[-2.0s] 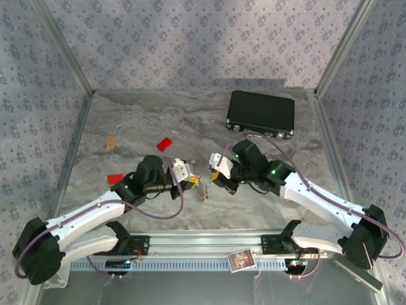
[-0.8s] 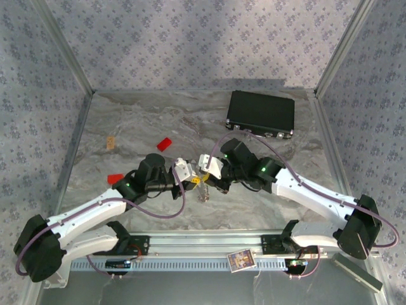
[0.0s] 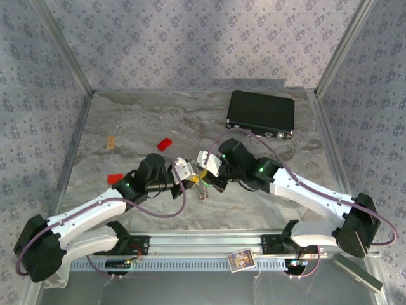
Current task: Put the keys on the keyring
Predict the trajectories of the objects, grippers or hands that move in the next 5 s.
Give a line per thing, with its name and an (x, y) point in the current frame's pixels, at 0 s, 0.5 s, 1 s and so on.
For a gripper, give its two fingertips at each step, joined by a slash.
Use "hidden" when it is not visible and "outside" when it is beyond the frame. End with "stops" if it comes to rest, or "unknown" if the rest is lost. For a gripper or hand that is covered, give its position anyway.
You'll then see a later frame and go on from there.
key with green tag: (205, 183) (204, 179) (202, 177) (203, 174) (204, 172) (203, 174) (202, 175) (202, 177) (205, 180) (204, 180) (208, 184)
robot's right gripper: (202, 176)/(202, 175) (205, 175)/(205, 175) (203, 175)/(204, 175) (203, 172)/(203, 172) (209, 168)/(209, 168) (206, 172)/(206, 172) (204, 172)/(204, 171) (204, 171)/(204, 171) (207, 171)/(207, 171) (205, 171)/(205, 171) (203, 175)/(203, 175)

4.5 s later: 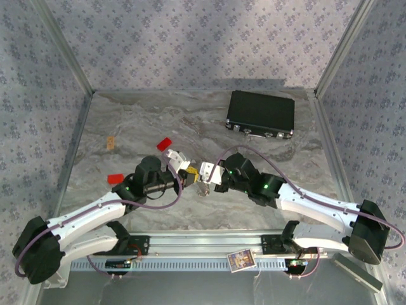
key with green tag: (204, 180) (208, 184) (211, 188) (214, 190) stops
robot's left gripper: (198, 173)/(198, 173) (199, 173)/(199, 173) (199, 175)/(199, 175) (200, 178)/(200, 178) (201, 179)/(201, 179) (202, 180)/(202, 180) (202, 180)/(202, 181) (201, 180)/(202, 184) (200, 182)/(201, 186) stops
robot's right gripper: (205, 171)/(205, 171) (203, 175)/(203, 175) (215, 171)/(216, 171) (215, 186)/(216, 186) (217, 181)/(221, 177) (209, 184)/(210, 178) (206, 183)/(207, 180) (205, 182)/(205, 182) (205, 183)/(205, 183) (203, 185)/(203, 185) (209, 179)/(211, 172)

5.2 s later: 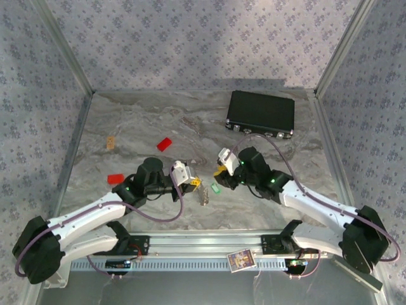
robot's right gripper: (215, 174)/(219, 169) (214, 181)/(221, 179) (214, 183)/(221, 182) (211, 183)/(219, 182) (207, 182)/(213, 181) (208, 184)/(214, 183) (212, 182)/(214, 181) (211, 178)/(217, 177) (215, 174)/(221, 173) (212, 180)/(218, 177) (212, 177)/(218, 173)

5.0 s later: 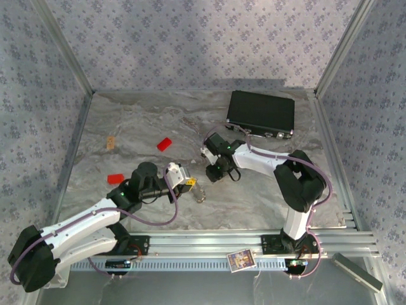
robot's right gripper: (212, 177)/(218, 173) (213, 176)/(218, 173) (216, 177)/(218, 176) (218, 175)/(219, 175) (222, 181)/(222, 181) (223, 182)/(225, 181) stops

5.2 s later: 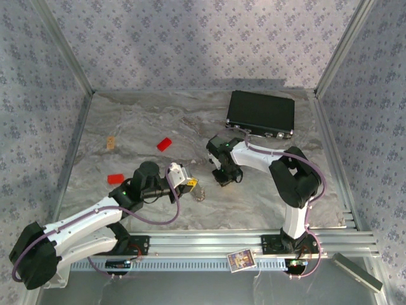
robot's right gripper: (224, 184)/(226, 183) (225, 184)/(226, 183) (223, 174)/(223, 174) (222, 170)/(222, 170) (225, 181)/(225, 181) (225, 183)/(225, 183) stops

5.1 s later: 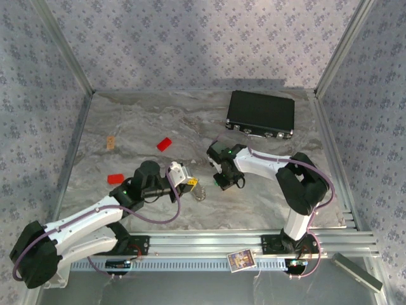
key with green tag: (218, 184) (218, 183) (218, 183) hidden hidden (209, 173) (205, 176) (203, 180) stops
robot's right gripper: (226, 185)/(227, 184) (226, 185)/(227, 185) (226, 185)/(227, 184) (227, 185)/(227, 185) (222, 169)/(222, 169) (214, 168)/(214, 168) (207, 173)/(207, 173) (202, 176)/(202, 176) (199, 178)/(199, 178) (208, 173)/(208, 173) (207, 176)/(207, 176)

